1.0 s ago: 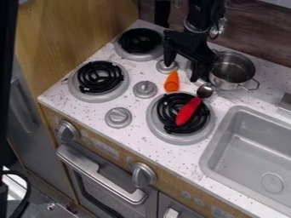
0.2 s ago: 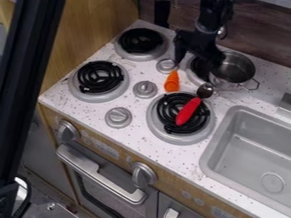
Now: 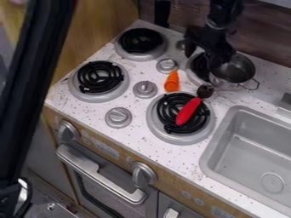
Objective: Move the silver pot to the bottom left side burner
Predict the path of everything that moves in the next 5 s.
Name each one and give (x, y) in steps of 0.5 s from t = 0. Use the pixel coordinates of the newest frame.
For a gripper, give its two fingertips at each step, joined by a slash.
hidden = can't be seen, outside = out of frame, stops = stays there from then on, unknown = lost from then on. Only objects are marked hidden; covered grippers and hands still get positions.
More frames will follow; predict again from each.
silver pot: (232, 71) (232, 71) (232, 71) (235, 76) (238, 81) (220, 78) (189, 68) (157, 61) (130, 63) (118, 66) (114, 67)
black robot gripper: (187, 56)/(211, 72) (196, 59)/(219, 72) (199, 72)/(225, 81) (205, 74)/(222, 80) (210, 75)/(219, 79) (194, 70)/(199, 73) (163, 61)/(168, 64) (131, 54)/(136, 56) (104, 57)/(109, 59) (93, 62)/(98, 64) (87, 62)/(96, 66)

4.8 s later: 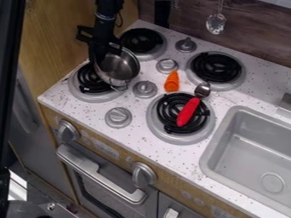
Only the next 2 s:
silver pot: (117, 66) (109, 68) (101, 69) (97, 70) (97, 70)
black robot gripper: (92, 61)/(98, 64) (80, 64)/(94, 69) (69, 67)/(90, 74) (77, 49)/(101, 61) (94, 38)/(119, 52)

